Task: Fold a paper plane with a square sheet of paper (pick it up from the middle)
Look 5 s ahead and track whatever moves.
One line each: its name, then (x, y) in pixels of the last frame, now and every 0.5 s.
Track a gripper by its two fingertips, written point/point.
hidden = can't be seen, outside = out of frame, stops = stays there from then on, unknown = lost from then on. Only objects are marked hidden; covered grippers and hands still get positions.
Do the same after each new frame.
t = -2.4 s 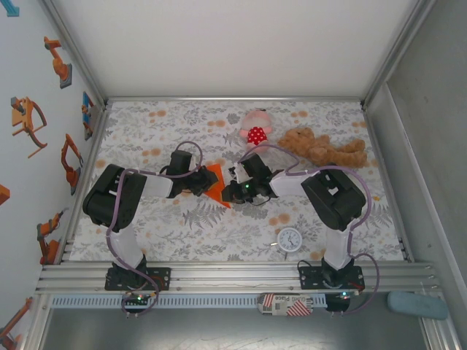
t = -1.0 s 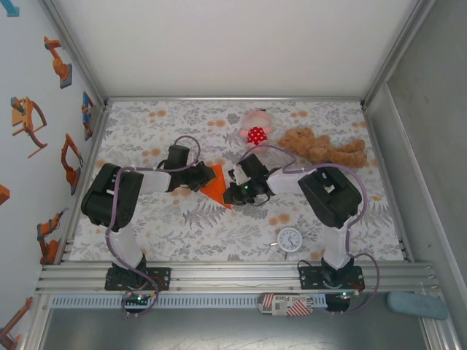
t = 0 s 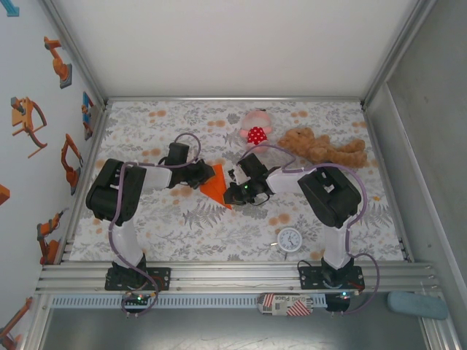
robot's left gripper: (215, 176)/(216, 175) (216, 177)/(217, 176) (216, 177)/(217, 176) (216, 177)/(217, 176) (216, 175)/(218, 173) (215, 173)/(217, 171) (221, 182)/(223, 180) (221, 185)/(223, 184) (211, 174)/(212, 173) (189, 161)/(191, 159) (214, 171)/(215, 170)
robot's right gripper: (224, 203)/(225, 203) (223, 201)/(225, 202) (218, 181)/(220, 182) (219, 190)/(220, 191) (221, 191)/(222, 191) (223, 192)/(224, 192) stops

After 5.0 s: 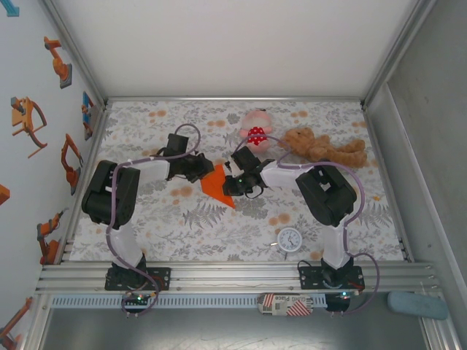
orange folded paper: (217, 184) (217, 185) (217, 185) (217, 186) (217, 186) (217, 186) (216, 186) (216, 186) (216, 184) (219, 168) (221, 142)
robot's left gripper: (214, 171)/(215, 170) (215, 178)/(216, 178) (215, 178)/(215, 178) (214, 178)/(215, 178) (214, 178)/(215, 178) (214, 178)/(215, 178) (212, 168)/(219, 164) (190, 174)/(200, 165) (190, 173)/(200, 163) (195, 156)/(203, 146) (213, 143)/(217, 137)
robot's right gripper: (225, 193)/(225, 193) (224, 194)/(224, 194) (219, 189)/(219, 189) (221, 194)/(221, 194) (229, 205)/(229, 205) (238, 214)/(238, 214) (231, 193)/(235, 193) (224, 181)/(230, 182) (221, 180)/(222, 180) (226, 157)/(226, 157) (230, 138)/(230, 138)

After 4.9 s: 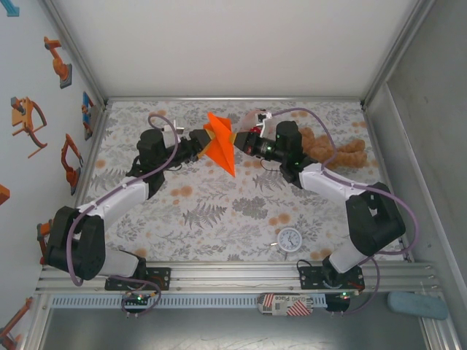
orange folded paper: (221, 143) (220, 140) (221, 139) (221, 136) (201, 142) (174, 160) (188, 168) (198, 176) (203, 177) stops
robot's left gripper: (210, 144)/(215, 137) (220, 145)/(223, 141) (224, 144)/(225, 142) (222, 141)/(222, 140) (204, 145)/(205, 144) (183, 160)/(184, 160) (194, 170)/(195, 170) (201, 176)/(206, 179) (222, 187)/(234, 189) (194, 179)/(210, 176) (195, 180)/(209, 177)
robot's right gripper: (230, 138)/(230, 138) (230, 136)/(230, 136) (230, 134)/(231, 134) (234, 133)/(235, 136) (255, 143)/(260, 146) (276, 153)/(284, 156) (279, 155)/(288, 157) (280, 155)/(288, 158) (279, 156)/(288, 158) (273, 156)/(288, 161) (267, 158)/(285, 164)

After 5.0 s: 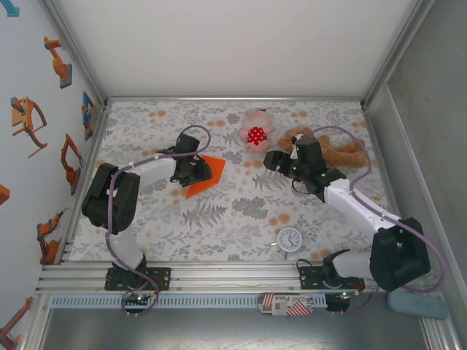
orange folded paper: (206, 175) (219, 178) (223, 180) (222, 180) (220, 179) (219, 179) (218, 180) stops
robot's left gripper: (195, 180)/(209, 177) (216, 189)/(224, 188) (217, 190)/(220, 189) (216, 190)/(218, 190) (215, 189)/(217, 189) (214, 183)/(217, 183) (219, 191)/(221, 191) (214, 193)/(217, 191) stops
robot's right gripper: (267, 158)/(285, 164) (253, 173)/(264, 181) (237, 175)/(243, 179) (233, 179)/(238, 182) (226, 176)/(231, 179) (225, 176)/(230, 179) (226, 177)/(230, 180) (229, 178)/(234, 181) (228, 179)/(233, 183) (222, 177)/(227, 181) (221, 179)/(225, 181)

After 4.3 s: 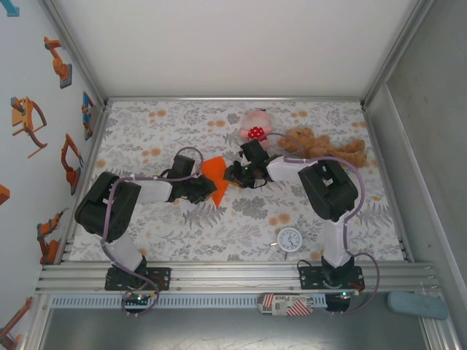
orange folded paper: (215, 179) (215, 179) (214, 179) (218, 177) (230, 176) (240, 176) (246, 177) (245, 179) stops
robot's left gripper: (214, 193)/(217, 191) (214, 192)/(216, 190) (213, 192)/(216, 190) (212, 193)/(215, 190) (220, 183)/(229, 181) (234, 185)/(245, 190) (236, 188)/(245, 196) (237, 191)/(242, 197) (238, 194)/(242, 199) stops
robot's right gripper: (224, 179)/(230, 182) (221, 178)/(225, 181) (221, 178)/(224, 180) (223, 176)/(223, 176) (241, 173)/(241, 173) (253, 180)/(253, 181) (252, 183)/(252, 183) (249, 184)/(249, 185) (248, 184)/(249, 185) (249, 180)/(252, 185) (249, 182)/(253, 189)

